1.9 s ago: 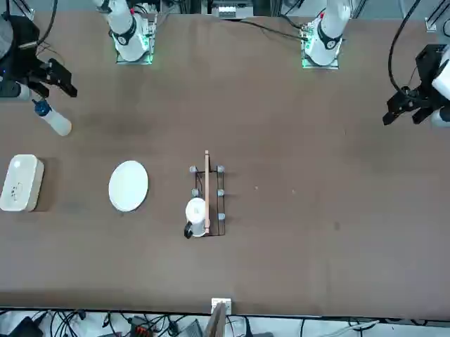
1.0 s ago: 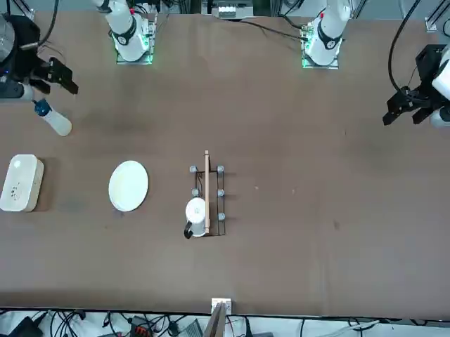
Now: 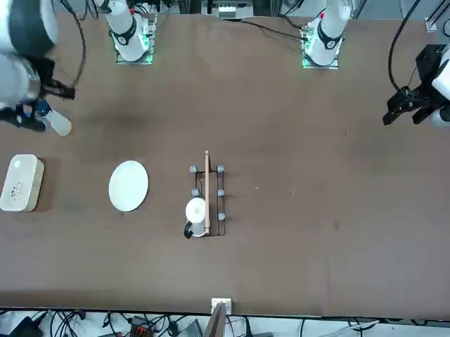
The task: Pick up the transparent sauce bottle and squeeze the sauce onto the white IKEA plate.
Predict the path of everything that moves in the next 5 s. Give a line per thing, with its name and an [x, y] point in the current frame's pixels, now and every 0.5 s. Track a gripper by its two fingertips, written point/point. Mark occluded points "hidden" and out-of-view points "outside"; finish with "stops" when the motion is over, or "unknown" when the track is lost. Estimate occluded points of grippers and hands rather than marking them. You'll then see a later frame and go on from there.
transparent sauce bottle with blue cap: [53, 119] [53, 119] [53, 119] [53, 119] [53, 119] [53, 119] [53, 119] [53, 118] [53, 117] [53, 118] [53, 129]
left gripper: [72, 99]/[75, 91] [66, 124]/[79, 112] [55, 133]/[67, 104] [52, 135]/[61, 101] [44, 127]/[58, 105] [47, 128]/[61, 108] [46, 127]/[60, 108] [43, 122]/[57, 103] [40, 119]/[54, 101] [42, 119]/[52, 103] [43, 131]/[51, 115]

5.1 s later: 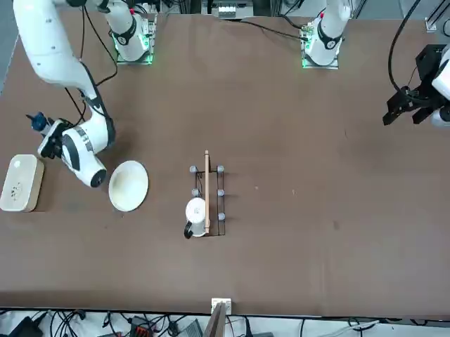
transparent sauce bottle with blue cap: [53, 133] [68, 145] [97, 148] [125, 152] [143, 154] [148, 151] [149, 149] [148, 150] [139, 157] [134, 158] [128, 150]
left gripper: [43, 134]/[51, 119] [58, 148]/[65, 134] [87, 153]/[93, 140] [117, 159]/[120, 145] [136, 163]/[138, 150] [144, 162]/[141, 149] [147, 161]/[141, 149] [147, 161]/[139, 150] [141, 167]/[129, 157] [139, 166]/[126, 159] [134, 159]/[120, 152]

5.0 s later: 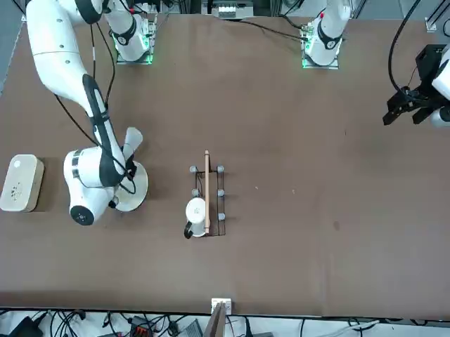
transparent sauce bottle with blue cap: [128, 150] [128, 143] [133, 140] [137, 139] [138, 144] [137, 153] [136, 159] [136, 163] [135, 166] hidden hidden
left gripper: [134, 159]/[120, 152] [134, 151]/[120, 146] [139, 149]/[125, 143] [143, 147]/[129, 142] [142, 152]/[129, 146] [140, 163]/[128, 154] [137, 169]/[127, 159] [135, 173]/[127, 161] [129, 174]/[125, 160] [119, 171]/[121, 157] [93, 162]/[98, 147]

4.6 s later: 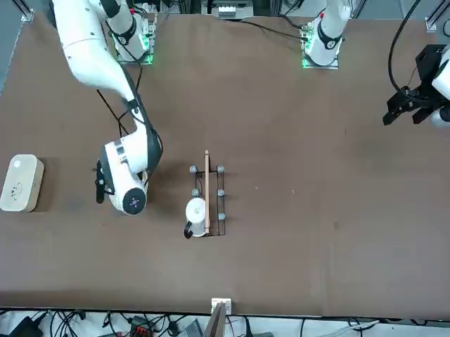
transparent sauce bottle with blue cap: hidden hidden [66, 146] [59, 136] [52, 125] [49, 120] stops
left gripper: [116, 171]/[120, 156] [86, 159]/[91, 144] [56, 148]/[63, 131] [49, 138]/[56, 121] [41, 127]/[48, 112] [38, 122]/[47, 106] [38, 122]/[51, 104] [37, 128]/[53, 108] [48, 138]/[71, 120] [67, 147]/[97, 139] [80, 162]/[106, 156]

